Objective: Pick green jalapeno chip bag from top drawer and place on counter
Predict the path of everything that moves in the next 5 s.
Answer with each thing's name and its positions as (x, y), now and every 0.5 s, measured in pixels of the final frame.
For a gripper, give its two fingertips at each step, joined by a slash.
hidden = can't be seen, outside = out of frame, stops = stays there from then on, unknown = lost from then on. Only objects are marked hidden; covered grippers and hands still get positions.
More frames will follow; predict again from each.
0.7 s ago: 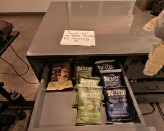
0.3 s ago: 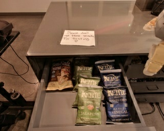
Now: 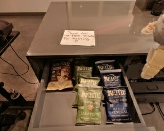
robot gripper: (141, 32)/(142, 77) (128, 44)/(127, 88) (117, 54)/(116, 96) (107, 62)/(107, 102) (98, 70)/(98, 109) (97, 68)/(99, 108) (96, 67)/(99, 108) (96, 68)/(101, 107) (96, 70)/(101, 107) (99, 75)/(100, 108) (99, 82)/(98, 107)

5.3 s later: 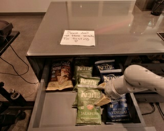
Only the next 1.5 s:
green jalapeno chip bag: (89, 105) (86, 107) (82, 108) (79, 108)
green jalapeno chip bag: (86, 92) (85, 93) (83, 94) (83, 94)
robot gripper: (97, 87)/(95, 104) (95, 88)/(92, 103) (90, 89)/(88, 101) (88, 90)/(86, 97)

